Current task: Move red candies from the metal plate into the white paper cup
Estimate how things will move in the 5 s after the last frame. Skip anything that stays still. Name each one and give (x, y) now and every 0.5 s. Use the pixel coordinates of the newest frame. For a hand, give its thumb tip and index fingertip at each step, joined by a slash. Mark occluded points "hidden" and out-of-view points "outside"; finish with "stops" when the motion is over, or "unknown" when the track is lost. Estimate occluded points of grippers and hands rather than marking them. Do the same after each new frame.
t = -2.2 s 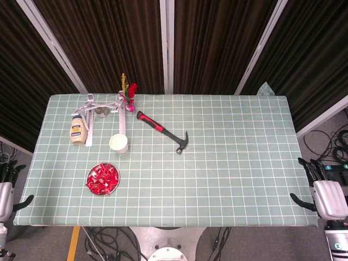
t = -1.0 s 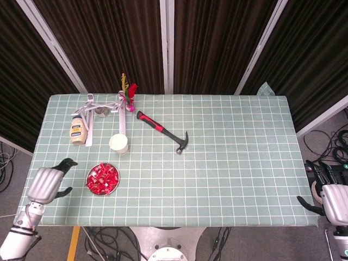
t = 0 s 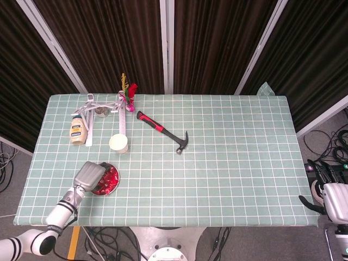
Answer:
red wrapped candy: (107, 175) (108, 176) (107, 176) (107, 173) (117, 151) (119, 142) stops
left robot hand: (100, 186)/(109, 168) (103, 181)/(109, 171) (105, 179)/(109, 170) (105, 176)/(110, 166) (113, 153)/(116, 146) (115, 144)/(118, 138) (116, 144)/(121, 135) (117, 147)/(127, 130) (116, 148)/(127, 130) (108, 154)/(115, 136) (97, 184)/(104, 168)
right robot hand: (300, 196)/(308, 160) (300, 196)/(308, 160) (300, 196)/(309, 160) (302, 197)/(310, 160) (304, 197)/(314, 160) (305, 197)/(316, 160) (306, 197)/(316, 160) (306, 196)/(316, 160) (306, 196)/(316, 160) (304, 195)/(314, 159) (302, 195)/(312, 159)

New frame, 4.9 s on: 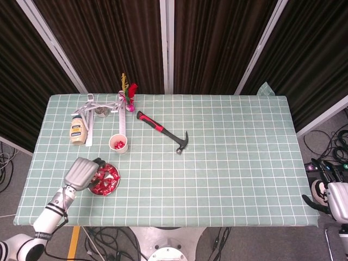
red wrapped candy: (95, 182) (95, 182) (95, 182) (96, 183) (96, 181) (103, 165) (114, 144) (118, 143) stops
left robot hand: (98, 181)/(104, 165) (94, 187)/(100, 172) (92, 188)/(99, 175) (93, 188)/(99, 177) (94, 186)/(98, 176) (103, 170)/(106, 160) (115, 150)/(117, 139) (116, 147)/(121, 135) (113, 151)/(119, 138) (105, 178)/(112, 165) (107, 186)/(114, 173)

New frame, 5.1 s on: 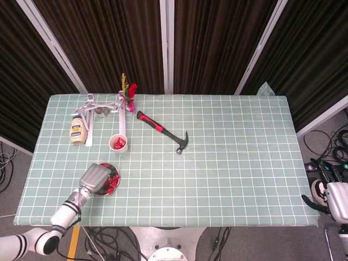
red wrapped candy: (113, 177) (110, 180) (107, 180) (107, 169) (111, 148) (117, 143) stops
left robot hand: (107, 188)/(115, 174) (106, 187)/(111, 176) (104, 185)/(107, 176) (104, 173)/(107, 165) (110, 151)/(112, 144) (111, 149)/(116, 139) (99, 160)/(104, 141) (93, 181)/(99, 165) (94, 180)/(100, 166) (97, 180)/(101, 167) (99, 179)/(101, 170)

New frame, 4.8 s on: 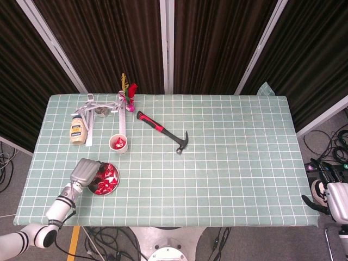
red wrapped candy: (99, 175) (98, 175) (101, 158) (112, 144) (115, 142) stops
red wrapped candy: (102, 184) (103, 184) (103, 184) (103, 184) (103, 184) (103, 184) (103, 184) (103, 183) (102, 182) (101, 182) (104, 158)
left robot hand: (99, 179)/(102, 170) (98, 179)/(101, 170) (102, 162)/(103, 154) (113, 149)/(115, 141) (116, 146)/(121, 135) (110, 153)/(116, 138) (105, 183)/(112, 167) (102, 188)/(108, 173) (100, 188)/(105, 176) (99, 187)/(103, 177) (103, 161)/(104, 154)

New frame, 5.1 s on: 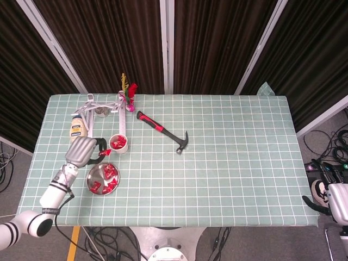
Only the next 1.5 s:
red wrapped candy: (105, 152) (114, 143) (117, 141) (117, 141)
left robot hand: (104, 156)/(104, 148) (111, 146)/(113, 138) (106, 143)/(110, 127) (67, 161)/(66, 136)

